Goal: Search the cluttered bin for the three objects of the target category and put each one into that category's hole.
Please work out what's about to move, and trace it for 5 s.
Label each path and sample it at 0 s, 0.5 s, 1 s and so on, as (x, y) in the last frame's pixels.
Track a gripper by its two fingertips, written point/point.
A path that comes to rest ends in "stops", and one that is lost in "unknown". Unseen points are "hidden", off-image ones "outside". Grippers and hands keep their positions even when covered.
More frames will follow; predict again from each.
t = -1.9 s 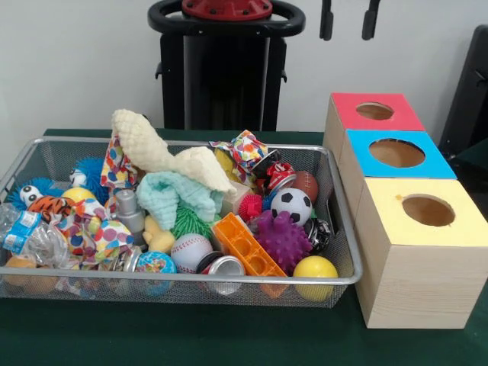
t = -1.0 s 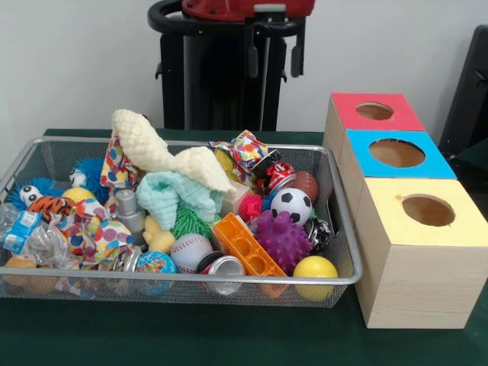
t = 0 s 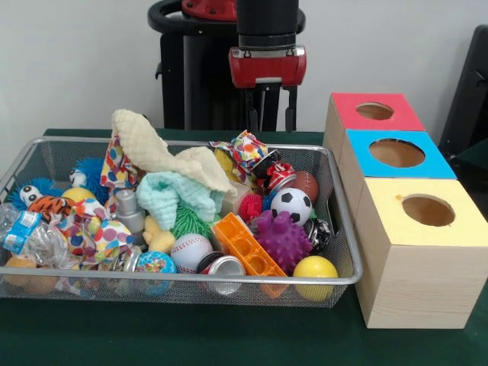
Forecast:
gripper: (284, 130)/(256, 131) (286, 126)/(260, 129) (281, 132)/(256, 135) (282, 136)/(257, 140) (266, 137)/(241, 140) (261, 135)/(235, 139) (283, 139)/(259, 143) (282, 143)/(259, 148) (274, 143)/(250, 147) (271, 144)/(248, 148) (271, 148)/(248, 152)

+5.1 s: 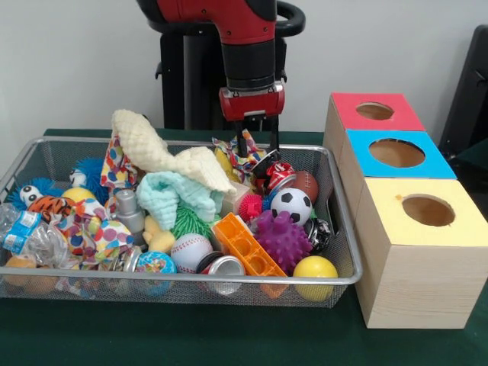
polka-dot crumpled wrapper: (243, 156) (242, 159) (242, 159) (240, 161) (239, 157) (239, 125) (277, 91) (373, 79) (416, 94) (401, 129) (401, 156)
gripper: (270, 150)/(247, 154) (269, 155)/(245, 159) (264, 157)/(247, 159) (253, 160)/(253, 160) (251, 157)/(251, 157) (246, 108)/(246, 108) (283, 71)/(283, 71) (384, 60)/(384, 60) (431, 75)/(431, 75) (412, 113)/(412, 113) (415, 142)/(415, 142)

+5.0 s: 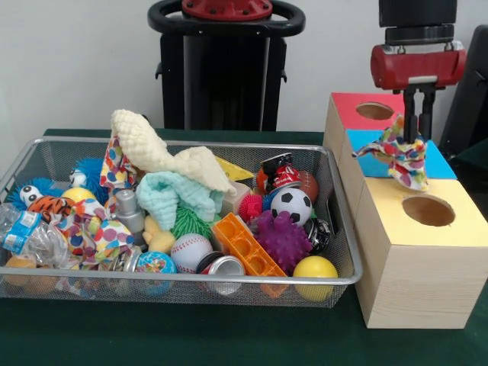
polka-dot crumpled wrapper: (400, 153) (410, 182) (413, 198) (414, 205) (415, 207) (415, 209) (418, 213) (421, 218) hidden hidden hidden
gripper: (414, 139)/(414, 139) (427, 168)/(427, 168) (428, 203)/(428, 203) (432, 217)/(432, 217) (430, 224)/(430, 224) (429, 230)/(429, 230) (419, 246)/(419, 246) (424, 255)/(424, 255) (432, 255)/(409, 256) stops

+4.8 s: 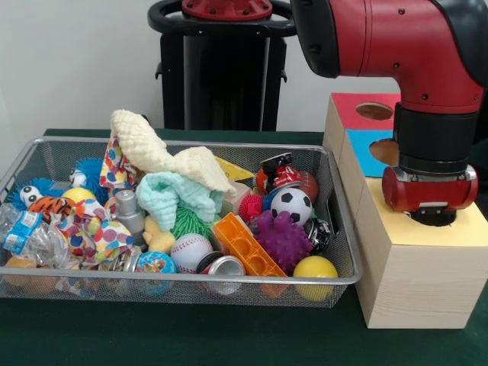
gripper: (431, 255)/(408, 256) (431, 252)/(408, 253) (431, 247)/(409, 248) (421, 242)/(421, 242) (426, 230)/(426, 230) (437, 213)/(437, 213) (465, 151)/(465, 151) (417, 108)/(417, 108) (270, 128)/(270, 128) (200, 155)/(200, 155) (198, 195)/(198, 195)

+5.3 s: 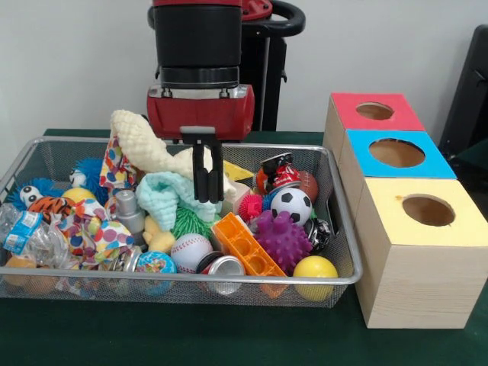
gripper: (206, 201)/(206, 201) (208, 203)/(208, 203) (187, 204)/(187, 204) (136, 221)/(136, 221) (77, 250)/(77, 250) (61, 252)/(61, 252) (73, 222)/(73, 222) (97, 213)/(68, 211) (105, 211)/(68, 209) (99, 229)/(63, 226) (114, 245)/(79, 243)

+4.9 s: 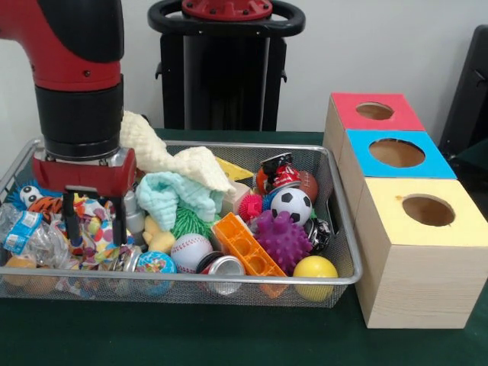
gripper: (112, 244)/(77, 242) (126, 253)/(93, 251) (145, 263)/(114, 262) (148, 248)/(118, 248) (143, 239)/(110, 238) (128, 228)/(93, 227) (123, 229)/(88, 228) (117, 232)/(84, 231) (100, 229)/(68, 228) (104, 243)/(73, 242) (107, 245)/(76, 244)

